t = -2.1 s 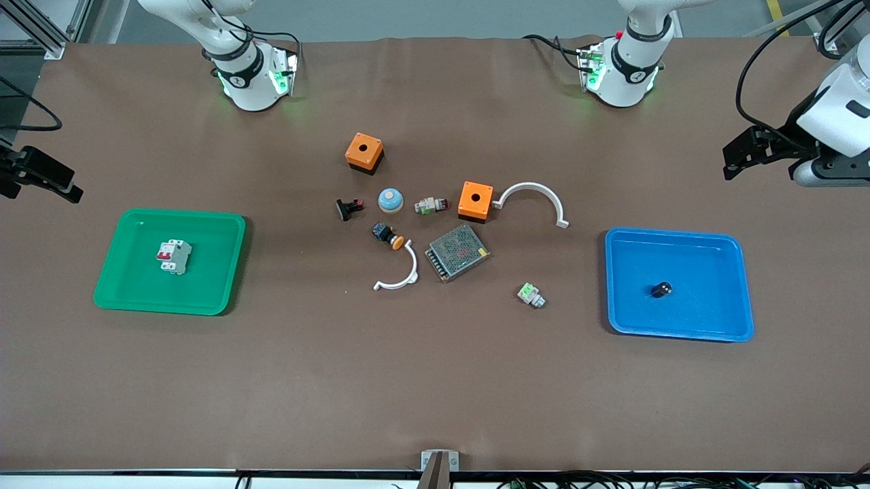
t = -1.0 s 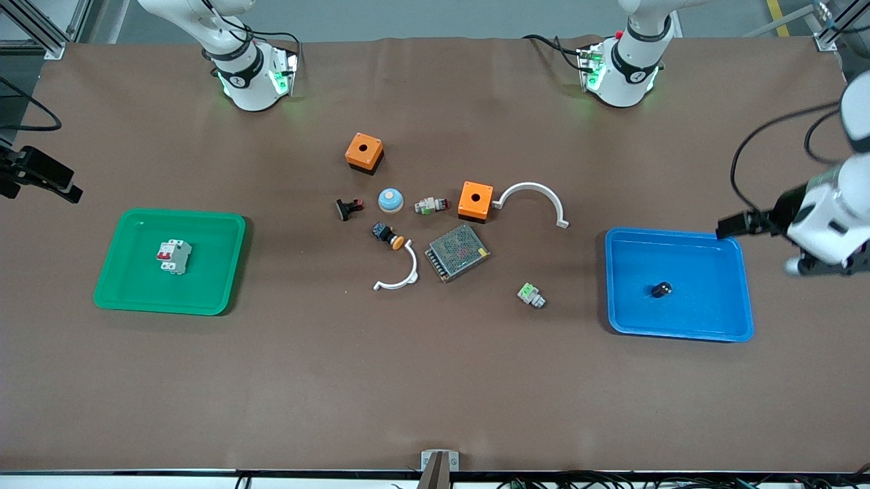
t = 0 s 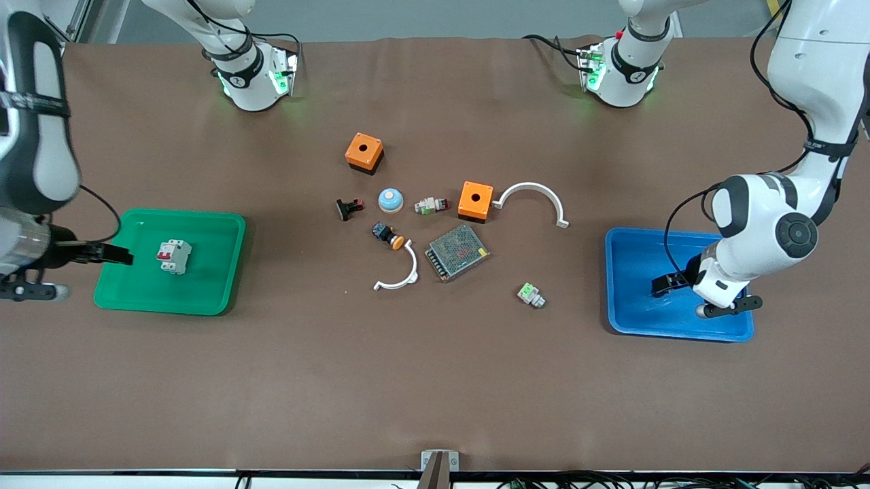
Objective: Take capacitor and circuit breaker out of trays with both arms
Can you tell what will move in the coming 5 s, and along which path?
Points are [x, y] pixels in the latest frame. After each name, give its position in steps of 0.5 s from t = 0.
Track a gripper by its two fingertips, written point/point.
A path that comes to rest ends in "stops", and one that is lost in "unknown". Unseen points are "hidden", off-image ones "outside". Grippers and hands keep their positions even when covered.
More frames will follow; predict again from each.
small black capacitor: [661, 289] [661, 289] [661, 289] [644, 284] [595, 269] [546, 253] [525, 245] [532, 245] stops
white and red circuit breaker: [174, 255] [174, 255] [174, 255] [181, 257] [204, 264] [226, 270] [276, 272] [352, 269] [368, 269] stops
robot's left gripper: [656, 290]/[688, 283] [648, 290]/[673, 285] [655, 294]/[667, 292] [638, 291]/[651, 289] [562, 259]/[575, 256] [533, 248]/[545, 243] [521, 254]/[544, 243] [586, 302]/[623, 285] [682, 310]/[725, 293] [689, 281]/[736, 266] [748, 222]/[808, 214]
robot's right gripper: [86, 258]/[127, 260] [131, 261]/[168, 261] [146, 256]/[180, 256] [153, 254]/[183, 254] [164, 254]/[178, 254] [180, 265]/[195, 264] [304, 263]/[320, 264] [364, 265]/[379, 267] [363, 265]/[378, 268] [361, 264]/[375, 267] [348, 256]/[381, 262]

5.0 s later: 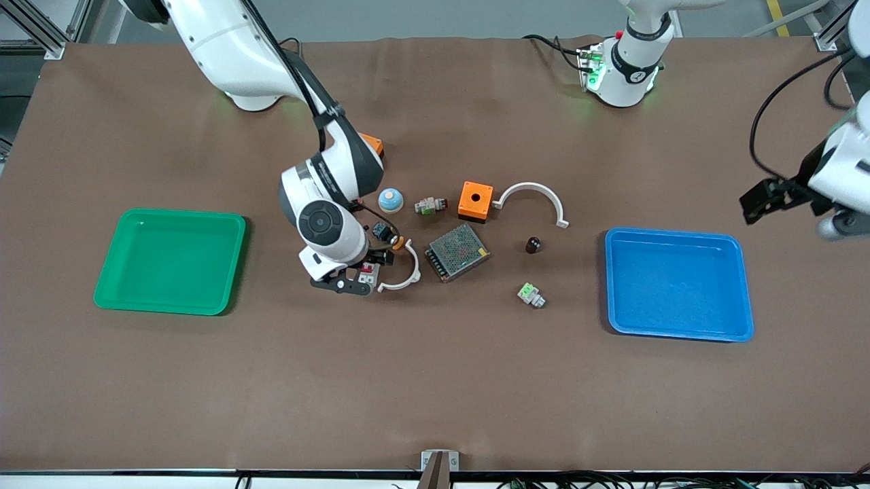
robot's left gripper: [749, 219]/[810, 211] [759, 172]/[819, 165] [745, 166]/[804, 160] [738, 161]/[796, 157] stops
robot's right gripper: [346, 255]/[381, 261] [278, 200]/[322, 207] [164, 171]/[209, 174] [96, 175]/[141, 176] [50, 174]/[102, 174] [34, 191]/[89, 191] [29, 201]/[85, 201] [29, 200]/[85, 200] [29, 200]/[85, 200] [25, 199]/[82, 199] [20, 198]/[78, 200]

